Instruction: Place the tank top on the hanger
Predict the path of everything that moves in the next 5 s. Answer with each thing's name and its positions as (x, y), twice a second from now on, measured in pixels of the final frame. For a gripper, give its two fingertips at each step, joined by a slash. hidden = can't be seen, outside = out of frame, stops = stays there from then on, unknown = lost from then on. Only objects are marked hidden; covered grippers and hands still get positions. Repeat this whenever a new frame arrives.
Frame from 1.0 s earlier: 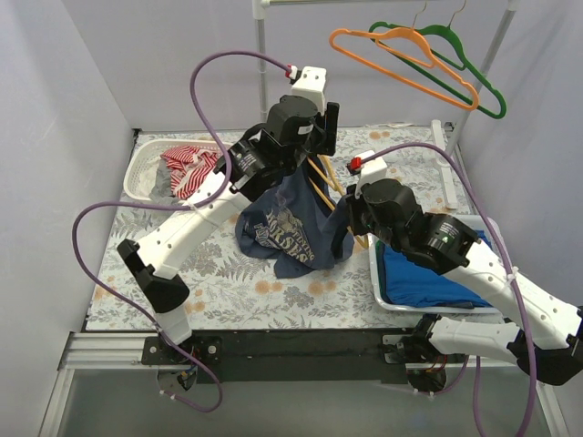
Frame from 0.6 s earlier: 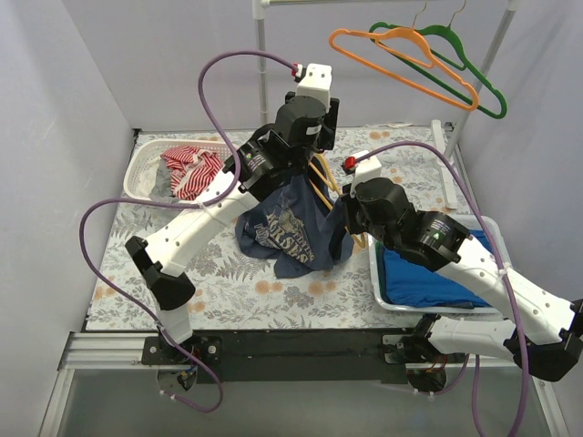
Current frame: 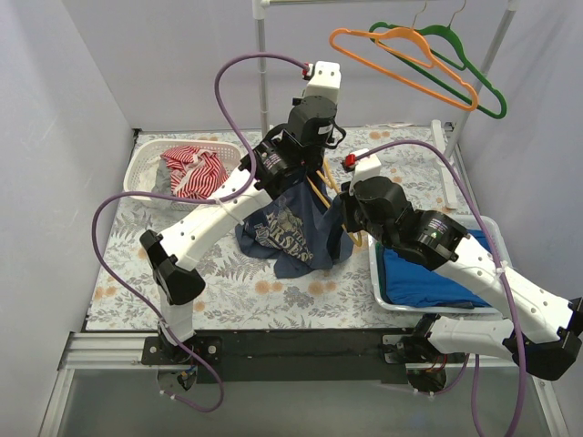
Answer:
navy printed tank top: (294, 221) (294, 221) (294, 219) (302, 203) (331, 165) (359, 136) (339, 152) (333, 143) (324, 143) stops
yellow hanger: (331, 190) (332, 189) (333, 187) (342, 163) (367, 101) (377, 75) (330, 89) (323, 75) (309, 77) stops
robot's left gripper: (316, 112)/(319, 112) (323, 115)/(328, 115) (314, 117)/(343, 116) (274, 97)/(320, 92) (247, 100)/(290, 92) (261, 141)/(297, 138) (229, 171)/(262, 166) (231, 176)/(264, 172) (231, 178)/(264, 174) (234, 181)/(269, 178) (244, 189)/(282, 186)
robot's right gripper: (340, 206)/(340, 206) (342, 206)/(342, 206) (343, 205)/(343, 205) (354, 201)/(354, 201) (407, 119)/(407, 119) (370, 122)/(370, 122) (342, 117)/(342, 117) (341, 93)/(341, 93) (327, 97)/(327, 97) (323, 99)/(329, 97) (330, 124)/(357, 117)

